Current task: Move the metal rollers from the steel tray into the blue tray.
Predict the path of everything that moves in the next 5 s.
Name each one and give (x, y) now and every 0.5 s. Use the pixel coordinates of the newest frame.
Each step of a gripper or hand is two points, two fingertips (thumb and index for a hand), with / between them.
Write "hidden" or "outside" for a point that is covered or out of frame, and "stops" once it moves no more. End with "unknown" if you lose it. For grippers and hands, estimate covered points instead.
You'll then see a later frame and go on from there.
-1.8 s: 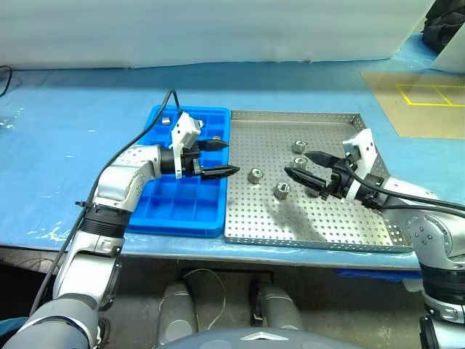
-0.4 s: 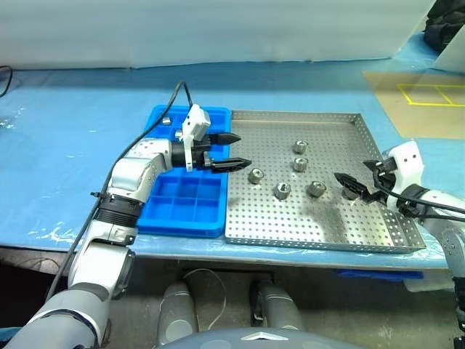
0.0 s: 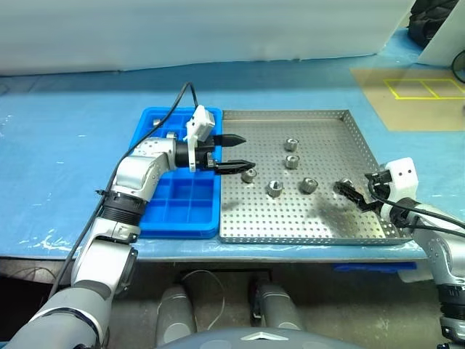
metal roller: (344, 187) (344, 186) (336, 177) (275, 141) (197, 141) (198, 137) (210, 150) (216, 162) (214, 168) (208, 170) (205, 170)
metal roller: (309, 185) (309, 185) (306, 184) (309, 186) (321, 191) hidden hidden hidden (318, 190) (313, 188) (310, 185)
metal roller: (275, 188) (275, 188) (273, 188) (276, 189) hidden (290, 193) (284, 192) (283, 192) (284, 191) (280, 189) (277, 188)
metal roller: (248, 175) (248, 175) (247, 175) (249, 175) hidden (266, 175) hidden hidden (258, 174) (254, 174) (251, 174)
metal roller: (292, 162) (292, 162) (290, 161) (293, 162) (305, 165) hidden hidden (306, 164) (304, 164) (298, 163) (294, 162)
left gripper: (246, 140)/(256, 164) (246, 140)/(255, 164) (231, 146)/(239, 170) (185, 127)/(196, 152) (132, 125)/(151, 147) (136, 133)/(154, 153) (154, 131)/(171, 151) (163, 132)/(179, 153) (187, 143)/(200, 165) (208, 150)/(218, 172) (210, 148)/(219, 170)
right gripper: (365, 175)/(335, 182) (351, 180)/(326, 186) (338, 172)/(321, 178) (274, 133)/(260, 146) (194, 134)/(185, 149) (195, 129)/(187, 147) (208, 143)/(199, 157) (219, 151)/(208, 164) (262, 155)/(249, 170) (314, 166)/(298, 176) (320, 177)/(303, 187)

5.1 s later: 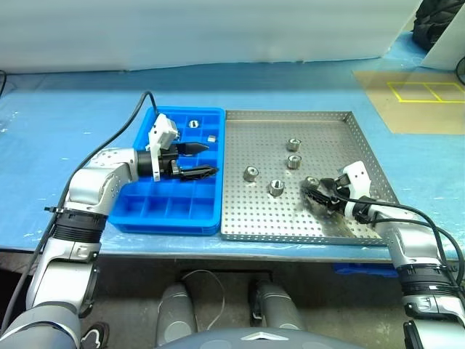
metal roller: (310, 185) (281, 178) (252, 171) (237, 176) (234, 185) (230, 195) (205, 198) (204, 209) stops
metal roller: (294, 162) (297, 163) (301, 164) (302, 164) (302, 164) (302, 164) (302, 164) (303, 164) hidden hidden hidden
left gripper: (210, 148)/(219, 169) (201, 148)/(211, 169) (192, 148)/(203, 169) (187, 149)/(199, 171) (186, 151)/(199, 173) (187, 153)/(199, 175) (179, 153)/(191, 176) (184, 159)/(195, 182) (194, 160)/(204, 183) stops
right gripper: (319, 180)/(302, 190) (286, 173)/(273, 185) (254, 166)/(244, 180) (238, 169)/(230, 186) (236, 178)/(228, 196) (231, 188)/(224, 205) (207, 191)/(200, 209) (202, 191)/(196, 211) (242, 149)/(232, 165) (262, 151)/(250, 165) (269, 164)/(257, 177)

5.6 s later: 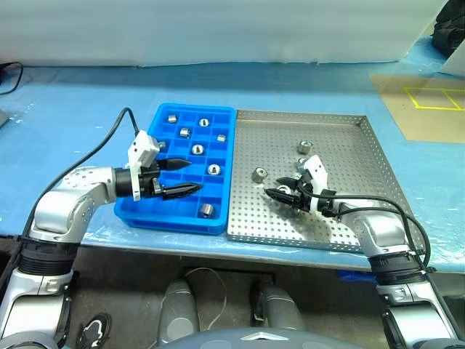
metal roller: (284, 192) (283, 195) (282, 200) (278, 198) (278, 198) (277, 198) (278, 198) (275, 200) (270, 205) stops
left gripper: (193, 163)/(202, 186) (188, 159)/(200, 181) (183, 151)/(196, 171) (180, 152)/(194, 172) (189, 151)/(202, 172) (194, 152)/(205, 174) (194, 155)/(205, 177) (188, 155)/(199, 177) (173, 153)/(187, 174) (174, 152)/(189, 173) (179, 150)/(194, 171)
right gripper: (276, 180)/(264, 190) (263, 165)/(252, 176) (246, 147)/(238, 158) (275, 153)/(261, 169) (295, 181)/(280, 195) (289, 188)/(273, 201) (279, 190)/(264, 202) (264, 177)/(253, 188) (231, 145)/(225, 158) (261, 180)/(252, 196) (271, 197)/(259, 214)

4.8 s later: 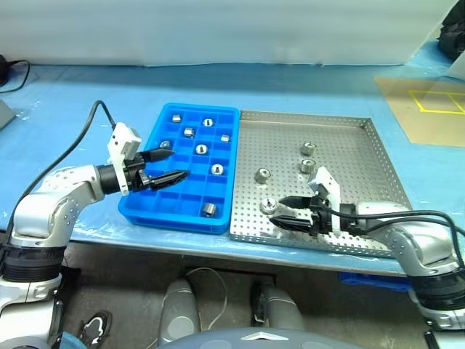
metal roller: (217, 170) (216, 170) (216, 170) (214, 170) (214, 170) hidden hidden (219, 169) (209, 171) (203, 172) (202, 172)
metal roller: (209, 210) (209, 211) (208, 211) (207, 211) (206, 212) (210, 210) (211, 209) (211, 209) (203, 211) (198, 213) (197, 213)
metal roller: (269, 206) (270, 204) (273, 202) (268, 200) (227, 162) (199, 167) (198, 177) (199, 183) (190, 185) (184, 187) (184, 187)
metal roller: (262, 176) (262, 176) (261, 176) (260, 176) (259, 176) hidden hidden (264, 175) (254, 174) (248, 173) (248, 173)
metal roller: (307, 167) (307, 166) (306, 166) (305, 165) hidden (310, 167) hidden (310, 167) (298, 163) (291, 160) (290, 160)
left gripper: (175, 151)/(190, 172) (178, 150)/(193, 170) (178, 149)/(192, 170) (178, 149)/(193, 171) (159, 140)/(173, 162) (146, 147)/(162, 168) (157, 150)/(171, 171) (182, 159)/(191, 182) (225, 143)/(232, 168) (251, 140)/(256, 165) (249, 157)/(253, 181)
right gripper: (278, 201)/(269, 219) (271, 193)/(258, 209) (271, 192)/(260, 205) (266, 191)/(255, 204) (223, 153)/(212, 167) (194, 160)/(185, 174) (199, 154)/(189, 171) (227, 125)/(217, 146) (289, 127)/(268, 142) (328, 131)/(301, 141) (333, 138)/(303, 146)

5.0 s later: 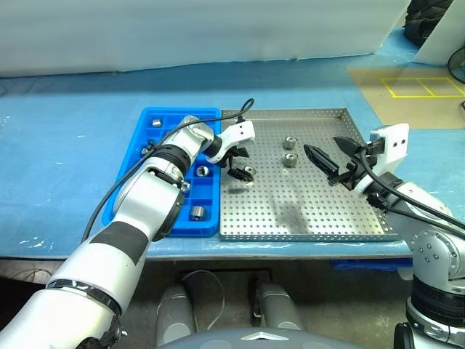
metal roller: (203, 172) hidden hidden (190, 175) (189, 175) (207, 173) (212, 171) (217, 169) (222, 168) stops
metal roller: (198, 213) (195, 214) (192, 216) (187, 219) (187, 219) (202, 216) (206, 214) (209, 211) (213, 209) stops
metal roller: (184, 187) hidden hidden hidden (171, 193) (187, 189) (193, 186) (197, 184) (202, 181) stops
metal roller: (248, 173) (245, 172) (242, 172) (233, 174) (222, 162) (173, 140) (173, 145) (177, 153) (181, 158) (185, 161) hidden
metal roller: (291, 160) (286, 159) (282, 158) (276, 156) (276, 156) (296, 162) hidden hidden hidden (314, 166) (312, 164)
left gripper: (249, 156)/(254, 180) (248, 163)/(254, 186) (247, 166)/(252, 185) (239, 167)/(243, 183) (229, 157)/(232, 172) (180, 132)/(184, 147) (180, 138)/(185, 151) (184, 147)/(189, 157) (188, 153)/(195, 160) (204, 126)/(213, 137) (237, 119)/(249, 134)
right gripper: (333, 137)/(304, 145) (334, 143)/(304, 151) (336, 146)/(305, 153) (328, 142)/(298, 149) (309, 132)/(282, 141) (249, 107)/(229, 123) (238, 109)/(219, 127) (230, 112)/(212, 132) (225, 115)/(208, 135) (243, 109)/(225, 127) (281, 100)/(258, 115)

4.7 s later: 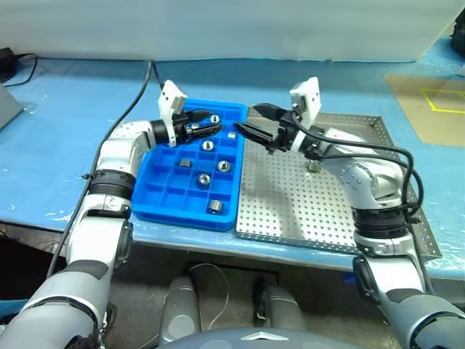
metal roller: (224, 167) (219, 167) hidden hidden (170, 179) (163, 183) (162, 184) (163, 184) hidden (202, 172) (230, 167)
metal roller: (215, 207) (211, 207) hidden hidden hidden hidden hidden hidden hidden (201, 214) (222, 207)
metal roller: (204, 180) (200, 180) hidden hidden (153, 200) (147, 205) (146, 206) (147, 206) hidden (185, 188) (211, 179)
metal roller: (186, 163) hidden (165, 170) (145, 181) (128, 190) (120, 196) (119, 198) (120, 198) (128, 194) (163, 177) (193, 163)
metal roller: (314, 166) (310, 162) (291, 156) hidden hidden hidden hidden hidden (245, 132) (193, 158) (150, 148)
left gripper: (212, 113)/(222, 127) (259, 125)/(272, 140) (288, 133)/(302, 143) (275, 137)/(289, 146) (264, 140)/(278, 149) (256, 140)/(270, 150) (252, 144)/(264, 153) (263, 143)/(274, 150) (248, 126)/(257, 136) (196, 151)/(204, 168) (159, 141)/(167, 153)
right gripper: (251, 106)/(233, 124) (307, 95)/(280, 108) (337, 107)/(304, 118) (343, 125)/(309, 132) (351, 138)/(313, 143) (355, 142)/(318, 146) (354, 139)/(316, 144) (347, 132)/(311, 138) (322, 119)/(291, 128) (262, 102)/(239, 116) (227, 106)/(209, 123)
human hand: outside outside (0, 200)/(21, 194) (42, 234)/(79, 218) (72, 253)/(108, 233) (67, 256)/(71, 235) (52, 264)/(54, 239) outside outside outside outside

